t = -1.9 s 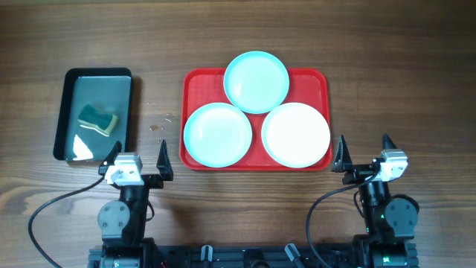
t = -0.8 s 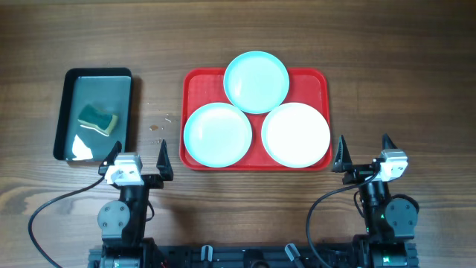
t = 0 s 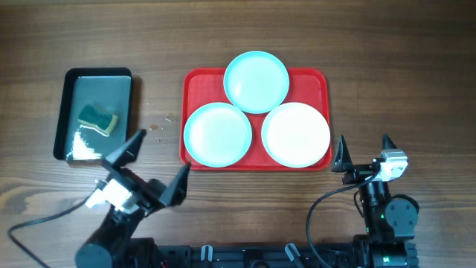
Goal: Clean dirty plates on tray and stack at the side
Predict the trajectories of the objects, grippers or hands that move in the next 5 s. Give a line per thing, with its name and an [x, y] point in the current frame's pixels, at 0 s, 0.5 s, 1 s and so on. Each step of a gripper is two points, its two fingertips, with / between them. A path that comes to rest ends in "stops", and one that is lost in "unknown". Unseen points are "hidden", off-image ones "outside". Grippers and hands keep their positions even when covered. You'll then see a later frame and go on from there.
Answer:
robot's left gripper: [144, 129]/[186, 157] [131, 82]/[170, 80] [95, 71]/[129, 48] [69, 110]/[90, 78] [85, 130]/[104, 101] [97, 136]/[111, 114] [107, 129]/[108, 128] [91, 129]/[107, 100] [91, 114]/[91, 114] [96, 135]/[108, 115] [97, 130]/[113, 101]

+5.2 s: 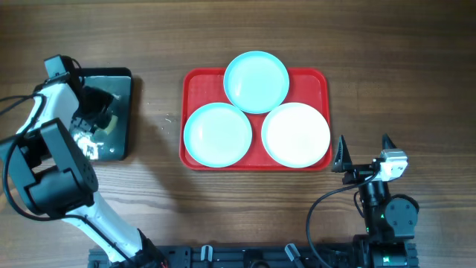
green and yellow sponge: [100, 122] [92, 105] [97, 117] [137, 126] [213, 125] [218, 130] stops
robot's left gripper: [98, 126]/[110, 104] [98, 111]/[98, 111] [77, 93]/[78, 92] [78, 78]/[79, 78] [214, 118]/[214, 118] [218, 128]/[234, 126] [183, 105]/[212, 95] [155, 112]/[191, 95] stops
robot's right gripper: [342, 136]/[383, 135] [342, 136]/[383, 135] [342, 136]/[383, 135] [342, 136]/[383, 135] [342, 136]/[383, 135] [342, 136]/[383, 135] [346, 132]/[388, 131] [378, 141]/[420, 118] [311, 47]/[325, 42] [241, 106]/[253, 103] [244, 121]/[255, 118]

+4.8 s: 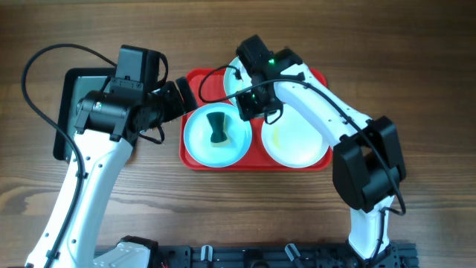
green and yellow sponge: [218, 129] [218, 129] [217, 129] [216, 129] [216, 129] [216, 130] [206, 130] [193, 129] hidden hidden [146, 132]
light blue plate: [218, 135] [218, 135] [217, 135] [216, 135] [216, 135] [216, 135] [215, 134] [214, 134] [215, 134] [215, 134] [220, 107]
robot's left gripper: [155, 112]/[191, 95] [155, 112]/[191, 96] [154, 117]/[191, 100] [180, 140]/[195, 133] [205, 130]/[221, 125] [209, 131]/[224, 126] [205, 130]/[205, 130] [187, 121]/[187, 121] [211, 129]/[211, 129] [184, 131]/[184, 131] [162, 112]/[162, 112]
robot's right gripper: [243, 118]/[256, 114] [245, 121]/[251, 119] [247, 127]/[251, 126] [245, 123]/[246, 123] [245, 123]/[245, 123] [245, 123]/[245, 123] [245, 124]/[246, 123] [245, 124]/[245, 124] [245, 124]/[245, 124] [245, 124]/[245, 124] [249, 102]/[250, 102]

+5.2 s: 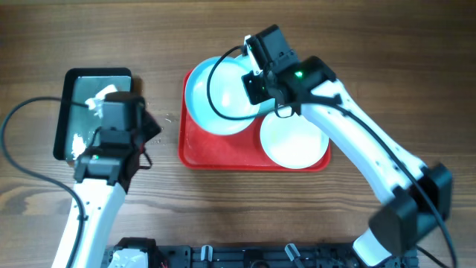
green and yellow sponge: [146, 132] [132, 136] [132, 136] [132, 137] [133, 137] [133, 137] [134, 137] [134, 137] [147, 134] [171, 127] [206, 124]
light blue plate: [222, 96] [221, 83] [246, 77] [301, 75] [355, 73] [367, 80] stops
mint green plate: [256, 82] [256, 82] [256, 82] [256, 82] [256, 82] [256, 82] [256, 82] [256, 82] [243, 95] [218, 120] [214, 126]
robot's left gripper: [139, 119]/[139, 119] [121, 128]/[121, 128] [122, 130]/[122, 129] [124, 129]/[124, 129] [124, 129]/[124, 129] [124, 129]/[124, 129] [125, 129]/[125, 129] [125, 129]/[126, 129] [127, 129]/[128, 129] [166, 124]/[166, 124] [207, 123]/[207, 123]
robot's right gripper: [258, 80]/[258, 80] [245, 54]/[246, 54] [220, 48]/[220, 48] [291, 39]/[292, 39] [399, 79]/[399, 79] [380, 78]/[393, 89] [300, 58]/[321, 62] [283, 77]/[301, 79] [281, 86]/[281, 86] [249, 114]/[249, 114] [243, 116]/[244, 116]

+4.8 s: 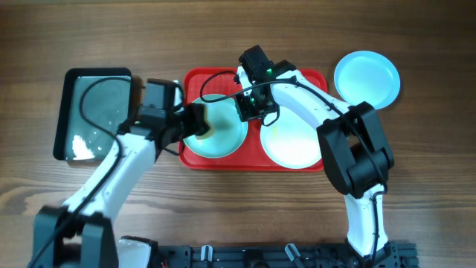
green and yellow sponge: [203, 124] [211, 125] [188, 125] [196, 134] hidden hidden [123, 138] stops
mint green plate: [214, 126] [214, 126] [211, 127] [211, 127] [212, 125] [215, 109] [219, 85] [250, 76] [301, 77] [352, 77] [369, 78]
robot's left gripper: [202, 120]/[202, 120] [209, 121]/[209, 121] [180, 120]/[180, 120] [207, 137]/[207, 137] [171, 124]/[171, 124] [127, 115]/[127, 115] [111, 130]/[111, 130] stops
robot's right gripper: [244, 117]/[244, 116] [243, 116]/[243, 115] [240, 117]/[241, 117] [241, 117]/[241, 117] [241, 116]/[241, 116] [250, 90]/[251, 90] [227, 57]/[227, 56] [220, 48]/[221, 47] [375, 32]/[375, 32] [417, 64]/[419, 65] [372, 69]/[403, 79]

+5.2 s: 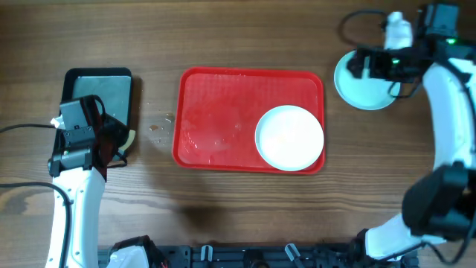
green and yellow sponge: [124, 139] [124, 139] [124, 139] [124, 139] [124, 139] [125, 138] [149, 133] [188, 125] [219, 118] [215, 113] [210, 108]
white plate: [289, 138] [289, 138] [289, 138] [289, 138] [266, 137] [262, 137] [253, 134] [240, 130] [231, 127] stops
robot's left gripper: [113, 132]/[113, 132] [113, 132]/[113, 132] [113, 132]/[113, 132] [113, 132]/[113, 132] [113, 132]/[113, 132] [113, 131]/[113, 131] [124, 128]/[124, 128] [171, 112]/[171, 112] [226, 120]/[226, 120] [216, 124]/[216, 124] [210, 107]/[210, 107]
robot's right gripper: [346, 67]/[380, 69] [297, 104]/[319, 98] [299, 116]/[319, 111] [302, 127]/[317, 124] [277, 129]/[303, 129] [284, 138]/[295, 137] [289, 131]/[298, 131] [280, 123]/[280, 123] [262, 121]/[263, 121] stops

